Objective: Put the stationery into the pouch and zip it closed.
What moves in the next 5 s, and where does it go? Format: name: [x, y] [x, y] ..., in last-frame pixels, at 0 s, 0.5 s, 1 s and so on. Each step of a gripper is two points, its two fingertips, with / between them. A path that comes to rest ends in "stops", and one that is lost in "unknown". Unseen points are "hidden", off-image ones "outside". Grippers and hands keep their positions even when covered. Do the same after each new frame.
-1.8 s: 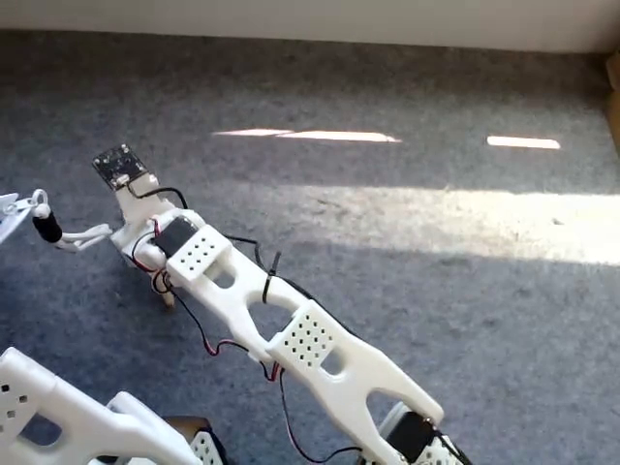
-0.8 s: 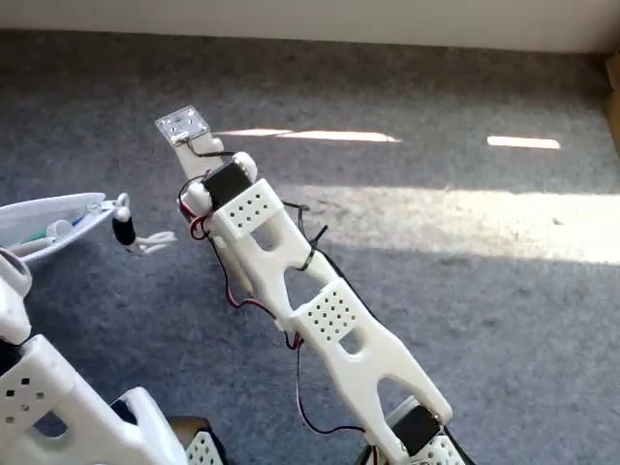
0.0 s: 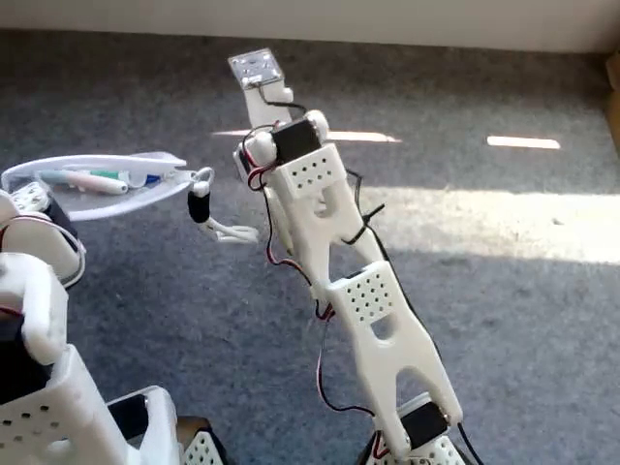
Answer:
translucent mesh zipper pouch: [95, 186] [143, 170] [174, 199] [182, 229] [171, 230] stops
cream pen: [271, 194] [305, 180] [329, 221] [344, 264] [344, 290] [345, 308] [353, 322] [360, 333] [360, 323] [359, 303] [359, 287]
green and white glue pen: [105, 178] [150, 171] [186, 197] [196, 229] [185, 231] stops
pastel pink and blue pen: [82, 180] [142, 164] [177, 195] [181, 230] [174, 234] stops
blue pen: [118, 178] hidden hidden [206, 233] hidden hidden hidden hidden hidden hidden hidden
left gripper: [2, 184]/[9, 182] [46, 155]/[53, 152] [87, 172]/[94, 170] [111, 206]/[118, 204] [102, 211]/[109, 209] stops
right gripper: [259, 180]/[271, 175] [294, 165]/[307, 161] [316, 204]/[330, 200] [330, 248]/[344, 243] [330, 276]/[344, 270] [333, 293]/[345, 287] [340, 307]/[353, 301] [347, 317]/[359, 312] [347, 306]/[360, 302] [347, 285]/[361, 281] [348, 263]/[366, 260]

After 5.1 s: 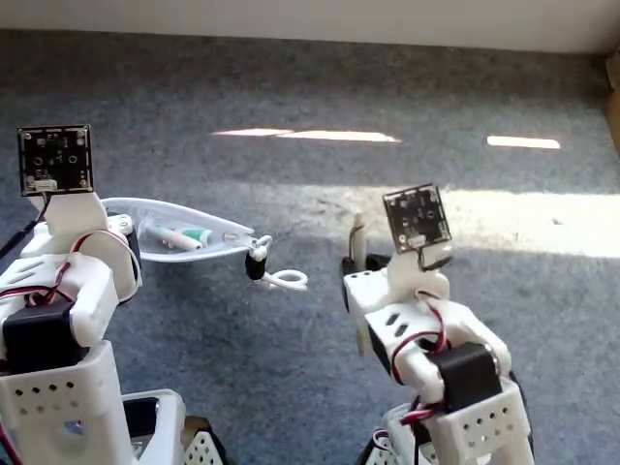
cream pen: [359, 284] [369, 242] [362, 214] [290, 232] [231, 196] [200, 192] [183, 203] [184, 228] [180, 238] [174, 239] [171, 238]
right gripper: [349, 259]/[367, 256] [358, 224]/[381, 222] [350, 204]/[374, 200] [276, 231]/[293, 213] [216, 192]/[233, 176] [185, 188]/[204, 173] [170, 195]/[194, 179] [177, 204]/[208, 174] [219, 214]/[249, 185] [271, 227]/[307, 205] [253, 263]/[299, 234]

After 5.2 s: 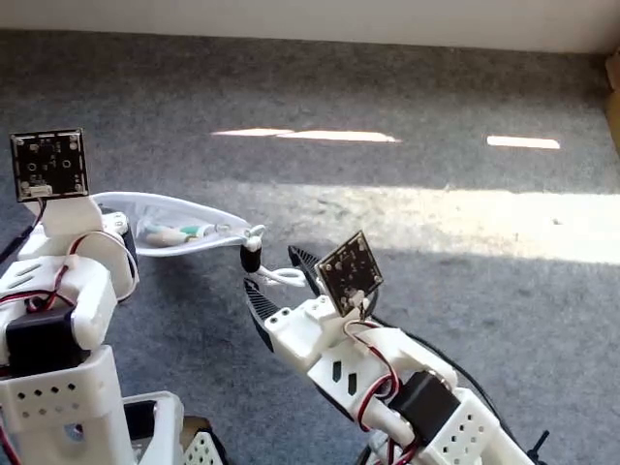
translucent mesh zipper pouch: [165, 226] [165, 226] [165, 226] [165, 226] [165, 226] [165, 226] [165, 226] [165, 225] [170, 228] [246, 220] [338, 238]
cream pen: [170, 237] [167, 238] [167, 238] [167, 238] [167, 238] [167, 238] [167, 238] [166, 237] [169, 237] [241, 224] [335, 226]
green and white glue pen: [180, 230] [180, 230] [180, 230] [180, 230] [180, 230] [180, 230] [180, 230] [179, 229] [180, 230] [252, 221] [322, 224]
pastel pink and blue pen: [170, 232] [170, 232] [170, 232] [170, 232] [170, 232] [170, 232] [170, 232] [170, 232] [173, 232] [245, 223] [331, 228]
left gripper: [94, 210]/[101, 208] [94, 210]/[101, 208] [94, 210]/[101, 208] [94, 210]/[101, 208] [94, 210]/[101, 208] [94, 210]/[101, 208] [94, 210]/[101, 208] [94, 210]/[101, 208] [98, 208]/[107, 207] [212, 194]/[242, 202] [269, 180]/[326, 205]
right gripper: [245, 278]/[290, 246] [233, 268]/[277, 235] [232, 266]/[273, 233] [233, 263]/[275, 231] [233, 262]/[272, 232] [232, 262]/[265, 236] [231, 263]/[258, 241] [240, 254]/[256, 243] [257, 270]/[273, 259] [278, 310]/[293, 299] [288, 312]/[304, 302]

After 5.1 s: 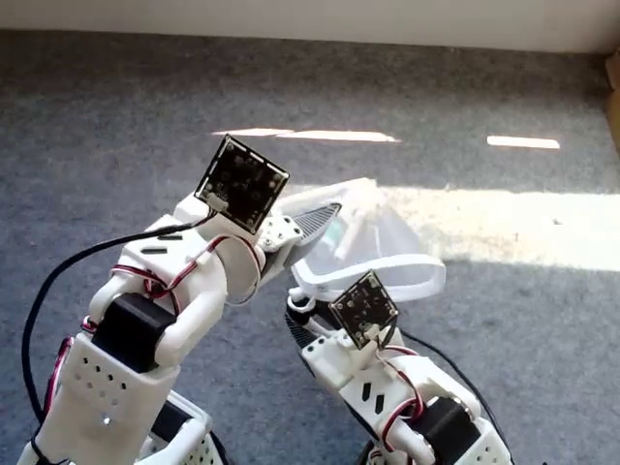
translucent mesh zipper pouch: [356, 242] [386, 221] [391, 216] [391, 217] [384, 226] [383, 222] [382, 221] [382, 232] [377, 242] stops
cream pen: [355, 227] [390, 207] [397, 204] [397, 205] [391, 213] [390, 209] [386, 208] [383, 217] [381, 226] [380, 231] [379, 230]
green and white glue pen: [336, 225] [363, 205] [368, 202] [367, 203] [362, 209] [360, 207] [357, 210] [356, 222] [352, 231] stops
pastel pink and blue pen: [349, 230] [377, 208] [382, 205] [382, 204] [376, 213] [375, 211] [371, 211] [369, 221] [366, 231] stops
blue pen: hidden [352, 205] [353, 205] [353, 206] [347, 211] [346, 208] [343, 210] [341, 223] [338, 232] stops
left gripper: [278, 177]/[340, 205] [246, 207]/[306, 241] [289, 228]/[332, 271] [318, 228]/[354, 272] [320, 228]/[352, 273] [323, 242]/[353, 284] [326, 258]/[356, 297] [333, 254]/[358, 301] [346, 260]/[364, 310] [351, 267]/[364, 303] [355, 268]/[363, 285]
right gripper: [289, 311]/[306, 301] [337, 283]/[356, 275] [350, 281]/[369, 274] [352, 284]/[370, 276] [341, 299]/[360, 288] [346, 290]/[366, 280] [358, 277]/[380, 268] [360, 289]/[384, 279] [354, 306]/[377, 295] [359, 306]/[382, 295] [365, 300]/[388, 290]

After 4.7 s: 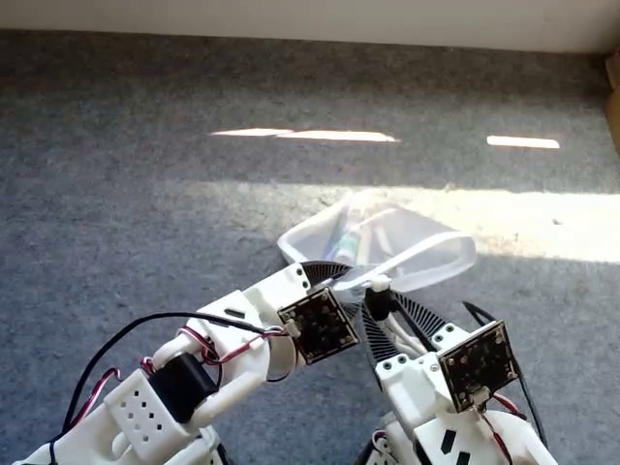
translucent mesh zipper pouch: [375, 246] [373, 242] [371, 241] [337, 238] [314, 239] [291, 223] [261, 203] [243, 197] [232, 202] [234, 232] [260, 261]
cream pen: [380, 232] [379, 230] [376, 230] [341, 232] [316, 236] hidden hidden hidden hidden hidden hidden
green and white glue pen: [350, 235] [352, 233] [349, 233] [315, 236] [292, 240] hidden hidden [233, 228] hidden hidden [250, 283]
pastel pink and blue pen: [364, 235] [366, 232] [363, 232] [330, 234] [306, 238] hidden hidden hidden hidden hidden hidden
left gripper: [353, 268]/[363, 297] [356, 267]/[362, 276] [348, 263]/[354, 268] [321, 258]/[327, 263] [298, 255]/[305, 260] [261, 245]/[270, 249] [225, 233]/[234, 238] [207, 227]/[220, 233] [195, 226]/[238, 233] [204, 240]/[259, 259] [168, 239]/[233, 255]
right gripper: [364, 301]/[387, 292] [365, 299]/[388, 290] [400, 251]/[423, 243] [437, 229]/[460, 228] [468, 211]/[490, 215] [495, 211]/[510, 215] [513, 215]/[521, 218] [512, 215]/[523, 218] [490, 222]/[546, 233] [458, 235]/[518, 244] [457, 248]/[524, 252]

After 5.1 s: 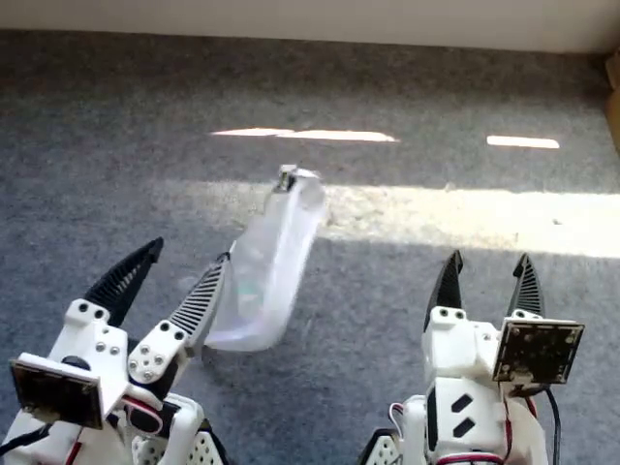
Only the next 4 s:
translucent mesh zipper pouch: [265, 266] [318, 326] stops
green and white glue pen: [250, 283] [295, 306] stops
left gripper: [161, 238]/[228, 254] [92, 235]/[164, 230] [99, 247]/[116, 247] [115, 251]/[121, 251] [150, 281]/[157, 281] [173, 293]/[180, 294] [182, 297]/[189, 298] [184, 320]/[191, 321] [184, 338]/[191, 339]
right gripper: [457, 250]/[525, 254] [450, 260]/[516, 262] [440, 289]/[506, 291] [437, 295]/[501, 296] [418, 291]/[475, 294] [407, 303]/[462, 307] [404, 311]/[459, 315] stops

